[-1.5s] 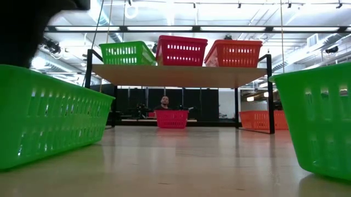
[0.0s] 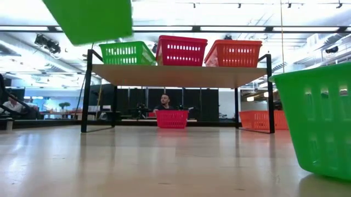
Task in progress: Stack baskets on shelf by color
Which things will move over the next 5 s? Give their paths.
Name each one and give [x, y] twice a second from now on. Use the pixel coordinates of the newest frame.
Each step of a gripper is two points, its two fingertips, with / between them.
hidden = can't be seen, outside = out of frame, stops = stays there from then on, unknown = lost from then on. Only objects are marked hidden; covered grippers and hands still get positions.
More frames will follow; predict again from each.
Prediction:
green plastic basket: [90, 14] [110, 9] [129, 5] [149, 1] [126, 16] [125, 27] [126, 36] [126, 42] stops
robot's left gripper: outside outside outside outside [127, 9]/[127, 9] [124, 34]/[124, 33] [133, 35]/[133, 35] [133, 35]/[130, 33] [126, 38]/[123, 36] [121, 37]/[121, 37] [123, 28]/[123, 27]

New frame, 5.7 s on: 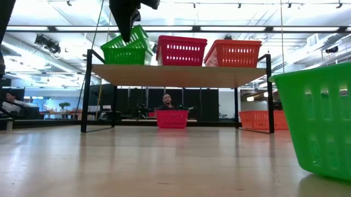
green plastic basket: [128, 45] [133, 38] [137, 32] [128, 33] [126, 41] [128, 48] [128, 52] stops
robot's left gripper: [126, 42]/[125, 41] [134, 27]/[133, 27] [136, 24]/[136, 24] [128, 20]/[128, 19] [122, 28]/[121, 26] [123, 26]/[122, 23] outside outside outside outside outside
robot's right gripper: outside outside outside outside outside outside [271, 8]/[281, 14] [278, 64]/[291, 65] [278, 94]/[291, 94] [273, 107]/[286, 107] [277, 123]/[284, 123]

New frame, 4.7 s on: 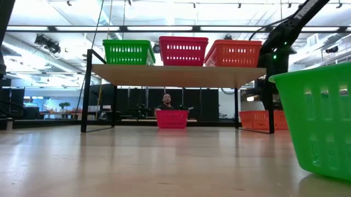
robot's right gripper: [271, 114]/[283, 114] [271, 117]/[271, 117] [262, 98]/[263, 98] [273, 102]/[282, 104] [277, 102]/[280, 103] [279, 103]/[279, 104] [287, 122]/[291, 120] [283, 119]/[284, 119] [255, 100]/[265, 103] [277, 92]/[280, 93] [304, 106]/[301, 107]

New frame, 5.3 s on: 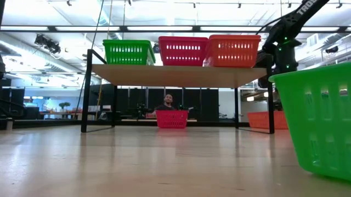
orange plastic basket: [271, 120] [271, 120] [271, 120] [271, 120] [280, 119] [271, 92] [249, 39] [243, 17] [239, 9] [235, 16] [233, 23]
robot's right gripper: [296, 108]/[294, 109] [292, 101]/[289, 102] [286, 105]/[284, 105] [285, 113]/[283, 112] [287, 118]/[287, 118] [270, 93]/[270, 93] [245, 25]/[245, 26] outside outside outside [224, 5]/[223, 6]

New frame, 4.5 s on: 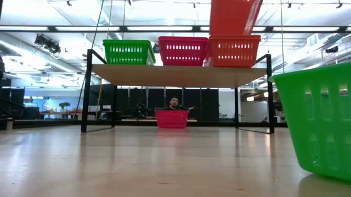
orange plastic basket: [235, 16] [233, 23] [234, 30] [236, 29] [240, 39] [236, 43] [236, 50] stops
robot's right gripper: outside [224, 5]/[223, 6] [231, 14]/[231, 14] [233, 10]/[233, 11] [240, 26]/[240, 26] [236, 32]/[236, 32] [238, 31]/[237, 35] [237, 11]/[237, 19] outside outside outside

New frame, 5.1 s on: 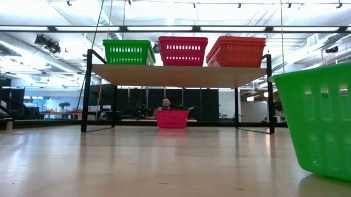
green plastic basket: [321, 120] [321, 120] [321, 120] [321, 120] [321, 120] [321, 120] [321, 120] [321, 120] [320, 120] [330, 119] [324, 85]

